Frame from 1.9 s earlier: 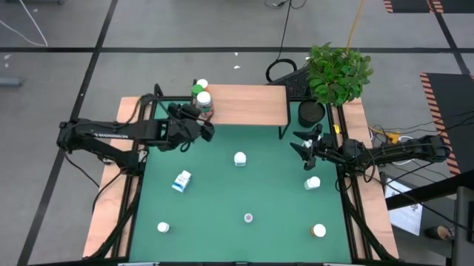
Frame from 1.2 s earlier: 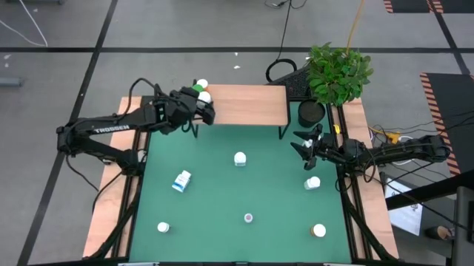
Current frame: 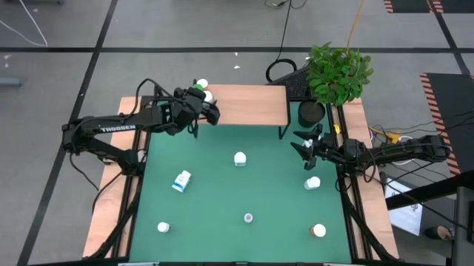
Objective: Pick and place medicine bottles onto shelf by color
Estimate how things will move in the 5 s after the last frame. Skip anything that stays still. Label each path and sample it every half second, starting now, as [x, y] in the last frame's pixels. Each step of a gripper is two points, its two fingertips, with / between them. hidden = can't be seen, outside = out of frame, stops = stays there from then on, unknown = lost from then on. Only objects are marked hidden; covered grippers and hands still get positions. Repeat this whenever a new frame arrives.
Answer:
robot's left gripper: [202, 90]/[217, 100] [199, 89]/[214, 98] [199, 91]/[213, 99] [200, 94]/[210, 100] [198, 95]/[209, 102] [192, 95]/[202, 102] [190, 95]/[202, 102] [191, 95]/[202, 102] [188, 93]/[204, 103] [183, 121]/[195, 131] [199, 156]/[206, 167]

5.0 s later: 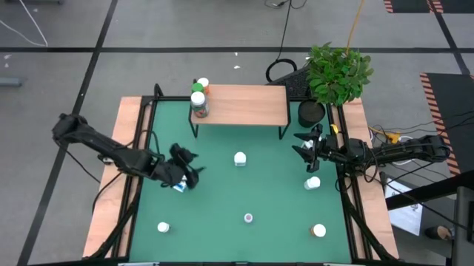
robot's left gripper: [199, 156]/[206, 167] [225, 159]/[228, 173] [223, 155]/[228, 168] [188, 168]/[196, 177] [176, 169]/[187, 180] [180, 170]/[187, 177] [182, 170]/[186, 174] [194, 169]/[197, 174] [176, 164]/[188, 174] [174, 173]/[190, 179] [176, 181]/[189, 183]
robot's right gripper: [292, 146]/[294, 136] [293, 146]/[295, 135] [293, 147]/[294, 137] [293, 147]/[294, 137] [293, 149]/[293, 139] [293, 149]/[293, 139] [285, 154]/[284, 143] [273, 158]/[272, 147] [268, 162]/[267, 151] [268, 167]/[267, 157] [268, 167]/[267, 157]

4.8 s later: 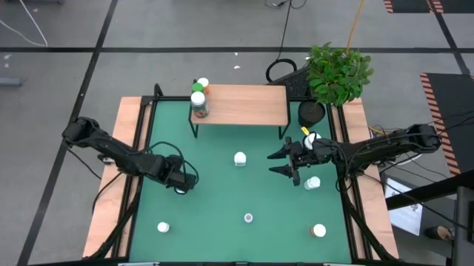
white bottle with blue label: [181, 183] [184, 182] [198, 171] [218, 161] [221, 145] [224, 133] [223, 132] [223, 132] [228, 139] [234, 152] [237, 153]
robot's left gripper: [173, 178]/[188, 181] [179, 181]/[189, 183] [196, 164]/[205, 169] [219, 151]/[226, 158] [221, 128]/[229, 136] [222, 125]/[230, 132] [222, 125]/[230, 133] [226, 127]/[235, 140] [222, 126]/[232, 145] [228, 140]/[230, 161] [242, 139]/[242, 158]
robot's right gripper: [268, 167]/[267, 157] [267, 169]/[266, 159] [256, 170]/[255, 161] [238, 176]/[239, 161] [231, 157]/[236, 142] [223, 145]/[229, 130] [223, 138]/[227, 128] [223, 140]/[226, 131] [223, 146]/[225, 136] [232, 158]/[232, 147] [234, 159]/[233, 149]

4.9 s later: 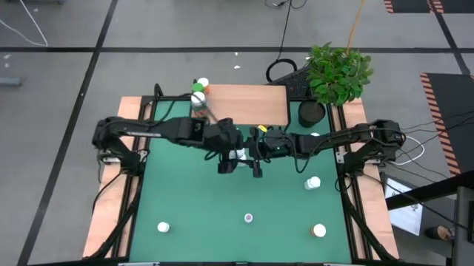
white bottle with blue label: [236, 153] [238, 153] [236, 146] [234, 125] [236, 123] [236, 125] [236, 126] [237, 126] [241, 134] [244, 139] [246, 143]
robot's left gripper: [241, 139]/[242, 159] [242, 144]/[242, 157] [239, 137]/[240, 147] [239, 118]/[241, 128] [243, 113]/[245, 124] [242, 118]/[243, 129] [242, 118]/[243, 129] [243, 118]/[244, 129] [249, 125]/[250, 136] [251, 130]/[253, 139] [253, 134]/[254, 144]
robot's right gripper: [233, 159]/[233, 148] [233, 159]/[233, 148] [232, 152]/[233, 142] [244, 135]/[250, 122] [263, 134]/[267, 120] [263, 137]/[265, 123] [263, 140]/[265, 125] [264, 145]/[264, 130] [255, 149]/[255, 134] stops

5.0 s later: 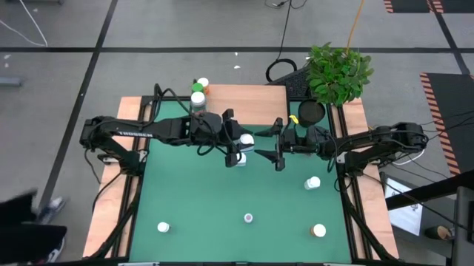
robot's left gripper: [253, 134]/[254, 144] [254, 133]/[255, 143] [256, 139]/[256, 149] [256, 141]/[257, 152] [256, 142]/[257, 153] [257, 142]/[257, 154] [256, 138]/[257, 152] [255, 137]/[256, 154] [254, 134]/[256, 151] stops
robot's right gripper: [254, 148]/[254, 133] [254, 152]/[253, 137] [253, 151]/[253, 136] [243, 157]/[242, 142] [242, 152]/[242, 143] stops

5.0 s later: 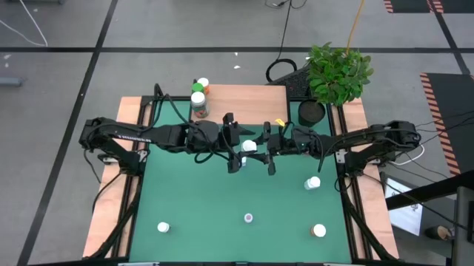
white bottle with blue label: [249, 149] [246, 149] [246, 146] [246, 146] [246, 145] [244, 140] [234, 112] [221, 86] stops
robot's left gripper: [255, 133]/[258, 149] [249, 131]/[251, 148] [244, 131]/[246, 147] [247, 139]/[246, 156] [249, 136]/[249, 149] [247, 133]/[248, 144] [239, 103]/[241, 113] [224, 75]/[227, 84] [226, 73]/[228, 81] [223, 77]/[225, 84] [222, 77]/[225, 87]
robot's right gripper: [244, 153]/[244, 144] [243, 152]/[242, 143] [243, 150]/[243, 141] [243, 149]/[243, 141] [243, 148]/[243, 140] [243, 145]/[244, 133] [248, 136]/[253, 120] [247, 135]/[253, 119] [248, 130]/[254, 115] stops

